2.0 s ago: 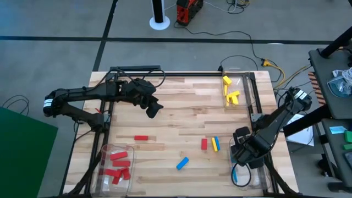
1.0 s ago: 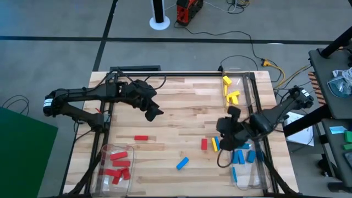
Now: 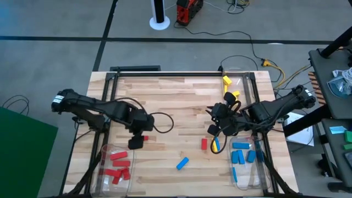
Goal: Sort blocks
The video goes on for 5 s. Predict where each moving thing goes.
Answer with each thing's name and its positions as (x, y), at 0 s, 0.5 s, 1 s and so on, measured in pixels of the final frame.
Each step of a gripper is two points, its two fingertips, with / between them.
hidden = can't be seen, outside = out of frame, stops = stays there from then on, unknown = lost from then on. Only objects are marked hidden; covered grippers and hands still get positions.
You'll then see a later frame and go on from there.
red block: (141, 138) (141, 138) (141, 138) (141, 138) (141, 138) (142, 138) (143, 137) (141, 136) (133, 139) hidden hidden
left gripper: (140, 137)/(141, 127) (140, 139)/(141, 129) (140, 140)/(141, 131) (141, 141)/(142, 133) (141, 141)/(142, 134) (142, 140)/(142, 135) (143, 139)/(144, 134) (141, 138)/(143, 134) (123, 152)/(126, 148) (110, 168)/(114, 165) (108, 170)/(117, 164)

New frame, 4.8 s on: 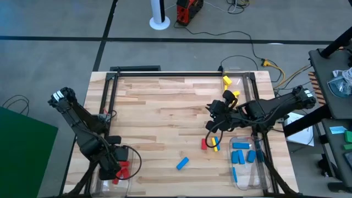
left gripper: (111, 170)/(114, 167) (114, 163)/(122, 156) (123, 150)/(131, 142) (147, 144)/(150, 134) (159, 131)/(157, 121) (155, 127)/(153, 117) (150, 122)/(149, 112) stops
right gripper: (205, 107)/(207, 104) (202, 109)/(204, 105) (199, 112)/(200, 108) (194, 121)/(194, 115) (180, 134)/(181, 124) (176, 149)/(175, 140) (179, 160)/(177, 150) (182, 165)/(178, 156) (184, 167)/(179, 159) (184, 166)/(180, 161) (185, 163)/(181, 159)

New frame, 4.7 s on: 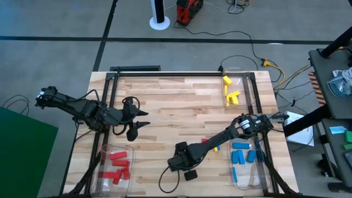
left gripper: (151, 123)/(149, 113) (151, 123)/(150, 114) (153, 122)/(151, 113) (156, 120)/(154, 111) (159, 116)/(156, 107) (158, 109)/(154, 101) (158, 106)/(153, 98) (159, 106)/(155, 98) (167, 107)/(162, 100) (179, 110)/(175, 102) (186, 117)/(183, 109)
right gripper: (184, 166)/(180, 161) (185, 161)/(182, 157) (193, 157)/(191, 153) (213, 152)/(210, 148) (230, 147)/(229, 142) (237, 147)/(237, 142) (238, 149)/(239, 143) (238, 150)/(239, 142) (231, 140)/(232, 133) (220, 122)/(221, 119) (218, 113)/(219, 110)

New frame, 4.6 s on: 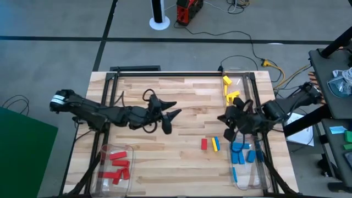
left gripper: (181, 110)/(177, 102) (187, 118)/(184, 110) (192, 127)/(191, 118) (195, 129)/(195, 120) (197, 126)/(197, 117) (199, 128)/(199, 119) (200, 133)/(201, 125) (201, 139)/(203, 131) (200, 143)/(204, 135) (199, 146)/(205, 139) (201, 149)/(207, 142)
right gripper: (218, 119)/(218, 116) (218, 112)/(219, 109) (218, 105)/(219, 102) (220, 96)/(221, 94) (224, 91)/(224, 89) (226, 90)/(227, 87) (228, 90)/(229, 87) stops

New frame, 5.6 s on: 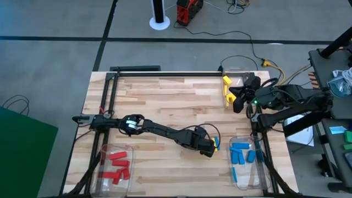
red block: hidden hidden hidden hidden (196, 114) (197, 114) (197, 114) (198, 113) (212, 123) (230, 137) (248, 151)
left gripper: (201, 147)/(207, 144) (200, 146)/(205, 143) (199, 146)/(204, 143) (198, 137)/(201, 133) (196, 123)/(196, 118) (196, 117)/(194, 112) (196, 117)/(195, 112) (197, 117)/(195, 110) (196, 115)/(194, 108) (195, 113)/(192, 105) (195, 111)/(191, 103)
right gripper: (228, 90)/(229, 87) (229, 92)/(230, 90) (229, 94)/(230, 92) (225, 99)/(226, 96) (219, 106)/(220, 103) (207, 113)/(207, 109) (199, 116)/(198, 111) (198, 115)/(197, 111) (212, 126)/(212, 121) (230, 140)/(229, 135) (248, 153)/(247, 148)

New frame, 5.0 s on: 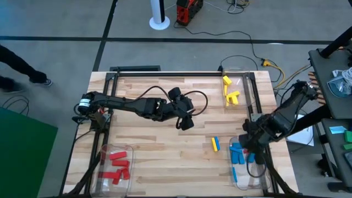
red block: (248, 151) (247, 163) (247, 171) stops
left gripper: (195, 111)/(191, 103) (195, 111)/(191, 103) (196, 112)/(192, 104) (197, 115)/(193, 108) (199, 119)/(195, 112) (201, 122)/(196, 115) (189, 101)/(185, 97) (175, 86)/(173, 84) (160, 83)/(159, 81) (160, 82)/(158, 80) (162, 84)/(161, 81)
right gripper: (248, 153)/(247, 148) (250, 165)/(248, 159) (249, 160)/(244, 153) (241, 149)/(238, 141) (232, 138)/(231, 129) (223, 127)/(225, 117) (217, 136)/(218, 128) (212, 144)/(212, 137) (211, 148)/(211, 141) stops

